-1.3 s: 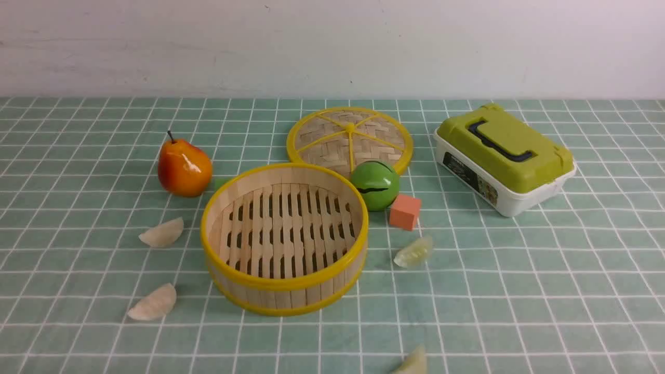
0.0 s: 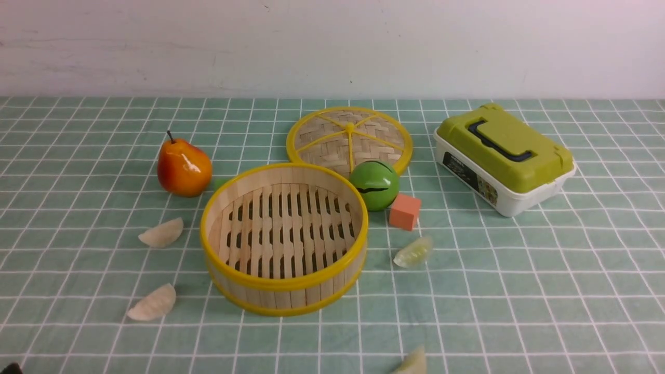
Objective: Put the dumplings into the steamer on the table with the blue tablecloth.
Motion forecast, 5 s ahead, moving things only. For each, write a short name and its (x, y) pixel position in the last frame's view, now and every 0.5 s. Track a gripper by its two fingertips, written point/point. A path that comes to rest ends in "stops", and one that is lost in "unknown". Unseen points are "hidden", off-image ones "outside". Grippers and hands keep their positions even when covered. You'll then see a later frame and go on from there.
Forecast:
white dumpling: (153, 303) (153, 303) (153, 303) (159, 293) (193, 240) (226, 187) (251, 167) (262, 198) (266, 211) stops
white dumpling: (162, 234) (162, 234) (162, 234) (162, 234) (162, 234) (162, 234) (162, 234) (162, 234) (162, 234) (176, 189) (244, 189)
robot's left gripper: outside outside outside (97, 276)/(97, 276) (154, 276)/(179, 286) (165, 266)/(183, 269) (272, 182)/(290, 184) (225, 151)/(262, 162) (158, 213)/(183, 226) (156, 217)/(171, 223) (300, 187)/(316, 186)
robot's right gripper: outside outside outside outside (613, 335)/(614, 334) (613, 324)/(615, 323) (614, 317)/(616, 315) (611, 325)/(614, 324) (606, 323)/(609, 321) stops

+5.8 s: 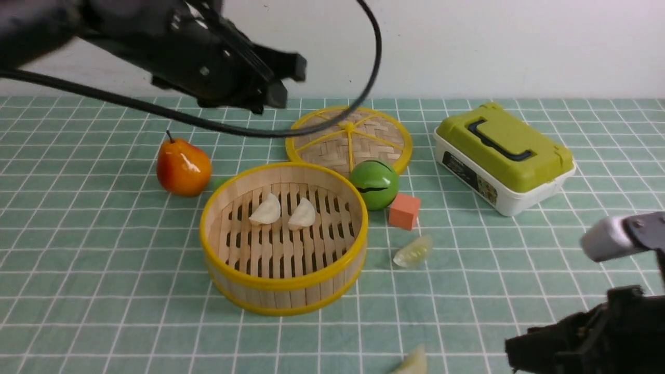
pale green dumpling: (412, 364) (412, 364) (415, 367) (404, 358) (332, 307) (260, 257) (262, 251) (264, 245) stops
robot's left gripper: (269, 97)/(293, 95) (44, 170)/(44, 170) outside outside outside outside outside outside stops
robot's right gripper: (517, 353)/(537, 345) (394, 355)/(425, 351) (395, 370)/(422, 364) (384, 332)/(399, 326) (266, 231)/(278, 226) (240, 243)/(260, 233) (349, 192)/(380, 181) (402, 253)/(434, 249) (399, 252)/(416, 247) (351, 190)/(366, 186) (270, 264)/(277, 251)

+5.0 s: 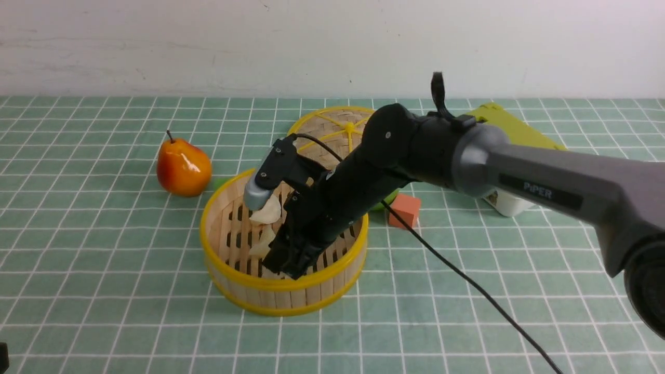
pale green dumpling: hidden (288, 248) (295, 263) stops
robot's right gripper: (270, 264)/(277, 251) (276, 237)/(286, 209) (402, 180)/(402, 179) (585, 247)/(587, 246) (631, 322)/(633, 320) outside outside stops

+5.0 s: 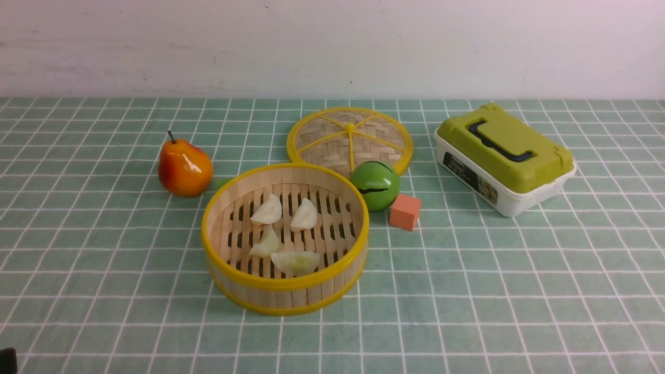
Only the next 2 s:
robot's left gripper: outside/(3, 361) outside outside stops

